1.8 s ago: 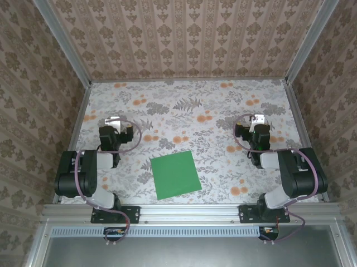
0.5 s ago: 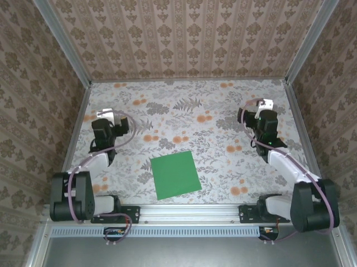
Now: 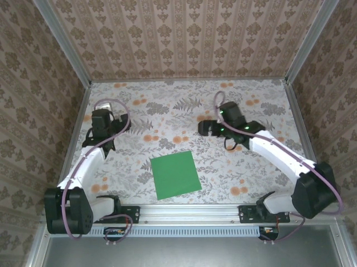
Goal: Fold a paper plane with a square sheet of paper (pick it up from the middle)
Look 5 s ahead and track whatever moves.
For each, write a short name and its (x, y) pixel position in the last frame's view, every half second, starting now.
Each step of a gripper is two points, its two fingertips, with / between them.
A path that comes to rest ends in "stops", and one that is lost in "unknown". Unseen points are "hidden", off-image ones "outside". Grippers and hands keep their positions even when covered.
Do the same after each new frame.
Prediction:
green paper sheet: (176, 175) (176, 175) (186, 161) (197, 144) (202, 143) (207, 149) (212, 153) stops
robot's left gripper: (104, 123)/(124, 117) (105, 127)/(124, 122) (106, 128)/(126, 123) (107, 128)/(126, 122) (115, 132)/(133, 125) (120, 131)/(137, 124) (130, 133)/(146, 126) (134, 133)/(149, 126) stops
robot's right gripper: (201, 127)/(219, 127) (171, 170)/(185, 167) (181, 168)/(195, 165) (199, 139)/(212, 138) (176, 142)/(189, 141) (187, 159)/(199, 156) (200, 147)/(217, 144) (203, 154)/(219, 151) (204, 154)/(217, 151) (204, 153)/(219, 151) (207, 159)/(222, 157)

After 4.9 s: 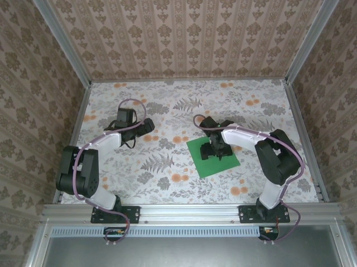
green paper sheet: (213, 155) (204, 152) (192, 147) (181, 142) (183, 142) (183, 143) (184, 145) stops
robot's left gripper: (134, 132)/(150, 125) (137, 133)/(152, 125) (147, 138)/(158, 130) (162, 139)/(172, 131) (171, 139)/(177, 133) (175, 134)/(175, 134) (181, 134)/(181, 134) (181, 138)/(181, 138) (176, 142)/(176, 142) (168, 137)/(174, 133) (152, 133)/(165, 125)
robot's right gripper: (206, 157)/(223, 155) (209, 158)/(220, 157) (187, 144)/(191, 146) (184, 145)/(189, 148) (185, 142)/(189, 146) (186, 143)/(191, 149) (191, 141)/(202, 147) (189, 143)/(199, 147) (186, 144)/(194, 148) (188, 146)/(195, 149) (189, 146)/(196, 149)

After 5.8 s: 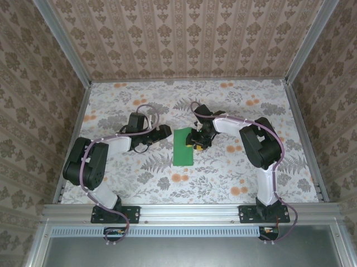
robot's left gripper: (160, 138)/(171, 132) (172, 139)/(178, 136) (178, 140)/(181, 138) (178, 144)/(180, 143) (178, 145)/(178, 145) stops
robot's right gripper: (189, 147)/(196, 150) (189, 148)/(196, 150) (189, 148)/(196, 150) (189, 148)/(196, 150) (191, 145)/(200, 147) (184, 145)/(185, 145) (182, 144)/(183, 144) (189, 146)/(189, 146) (191, 141)/(191, 141) (186, 139)/(186, 139) (199, 133)/(199, 133)

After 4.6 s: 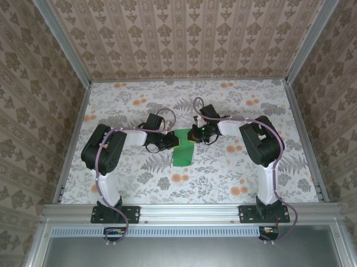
robot's right gripper: (188, 140)/(188, 140) (196, 133)/(196, 134) (188, 135)/(188, 135) (197, 122)/(198, 122) (188, 142)/(189, 143) (185, 149)/(185, 149) (191, 153)/(191, 153) (191, 150)/(192, 150) (187, 158)/(188, 158) (196, 164)/(197, 164) (187, 137)/(187, 137)

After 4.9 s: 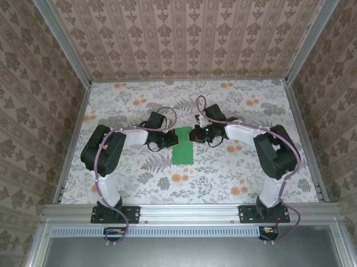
green paper sheet: (182, 146) (181, 146) (192, 152) (193, 152) (189, 149) (190, 149) stops
robot's left gripper: (177, 143)/(177, 143) (174, 142)/(176, 142) (185, 152)/(188, 152) (189, 163)/(190, 163) (181, 157)/(182, 157) (190, 157)/(191, 157) (191, 160)/(191, 160) (190, 160)/(191, 160) (190, 160)/(190, 160) (190, 160)/(190, 159) (182, 157)/(182, 157)
robot's right gripper: (189, 140)/(189, 140) (187, 136)/(187, 136) (202, 144)/(202, 145) (200, 143)/(200, 143) (198, 143)/(198, 143) (198, 152)/(198, 152) (195, 152)/(195, 152) (195, 153)/(196, 153) (200, 150)/(200, 150) (214, 138)/(215, 138) (207, 136)/(207, 136)

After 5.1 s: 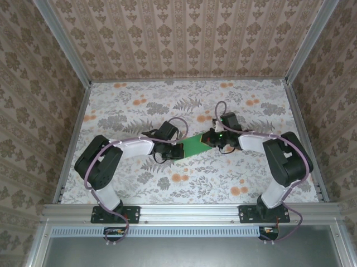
robot's left gripper: (182, 157)/(182, 157) (194, 153)/(194, 153) (194, 152)/(194, 152) (180, 156)/(180, 156) (167, 158)/(167, 158) (142, 149)/(152, 140) (138, 152)/(153, 141) (142, 150)/(157, 140) (160, 156)/(176, 149) (173, 161)/(184, 155) (175, 161)/(186, 156)
robot's right gripper: (201, 140)/(201, 140) (198, 148)/(198, 148) (197, 148)/(197, 148) (198, 148)/(198, 148) (198, 146)/(198, 147) (175, 145)/(177, 145) (170, 150)/(173, 150) (187, 163)/(192, 161) (195, 150)/(201, 150) (195, 147)/(200, 148) (195, 147)/(200, 148)

